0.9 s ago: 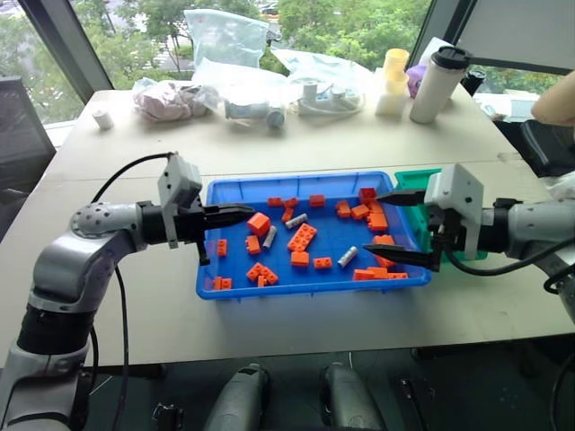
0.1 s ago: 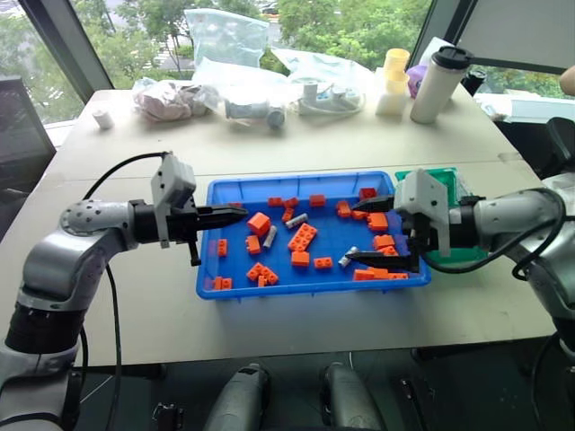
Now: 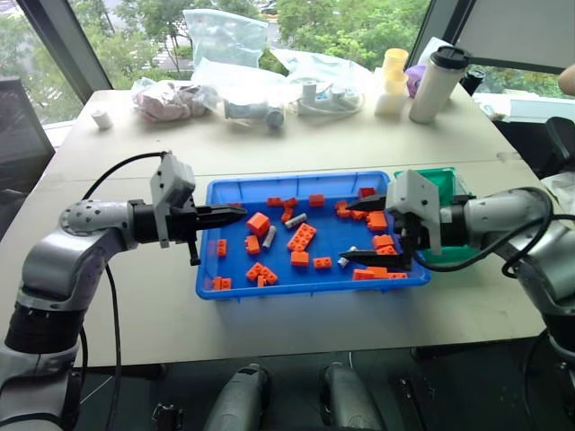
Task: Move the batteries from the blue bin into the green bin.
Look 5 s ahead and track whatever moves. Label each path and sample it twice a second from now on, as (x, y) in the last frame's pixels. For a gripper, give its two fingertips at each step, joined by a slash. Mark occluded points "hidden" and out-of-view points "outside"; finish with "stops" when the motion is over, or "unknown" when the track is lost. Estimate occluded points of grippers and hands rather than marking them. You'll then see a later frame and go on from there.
silver battery: (270, 237) (264, 237) (263, 238) (261, 239) (350, 167) (417, 182) (432, 219) hidden hidden hidden hidden
silver battery: (296, 221) hidden hidden hidden (296, 221) (293, 219) (293, 219) (293, 219) (292, 219) (291, 219) (302, 210)
left gripper: (247, 210)/(246, 214) (242, 206)/(241, 209) (238, 206)/(237, 210) (235, 207)/(234, 211) (241, 207)/(240, 210) (251, 207)/(250, 210) (256, 206)/(255, 209) (252, 206)/(252, 210) (250, 210)/(249, 213) stops
right gripper: (345, 207)/(339, 254) (286, 214)/(279, 251) (268, 223)/(262, 252) (260, 233)/(256, 250) (341, 165)/(340, 171) (409, 182)/(406, 188) (364, 167)/(342, 195) (306, 188)/(293, 213) (283, 206)/(278, 229) (279, 215)/(278, 231) (300, 205)/(296, 220)

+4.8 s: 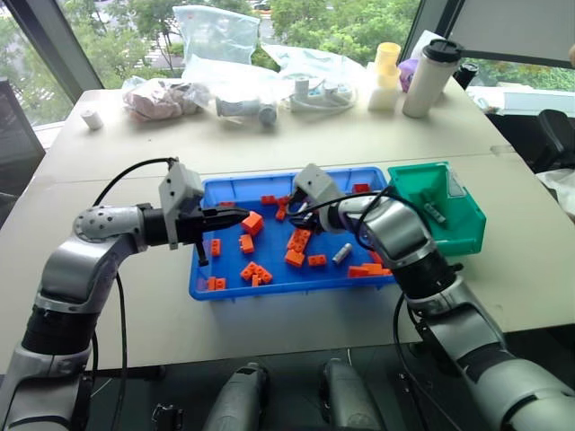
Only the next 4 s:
silver battery: (302, 210) hidden hidden hidden hidden hidden hidden (435, 211) (430, 213)
silver battery: (342, 253) (343, 253) (344, 253) (344, 254) (344, 256) (338, 252) (353, 215) (404, 211) (433, 231)
left gripper: (250, 212)/(249, 215) (258, 211)/(257, 214) (266, 209)/(265, 213) (271, 210)/(270, 213) (269, 213)/(268, 217) (269, 214)/(268, 218) (270, 213)/(269, 217) (273, 209)/(272, 212) (274, 207)/(273, 211)
right gripper: (289, 207)/(289, 220) (315, 202)/(306, 220) (341, 197)/(322, 219) (352, 205)/(332, 232) (342, 232)/(329, 264) (339, 243)/(338, 262) (360, 211)/(363, 222) (420, 186)/(418, 203) (464, 172)/(434, 196)

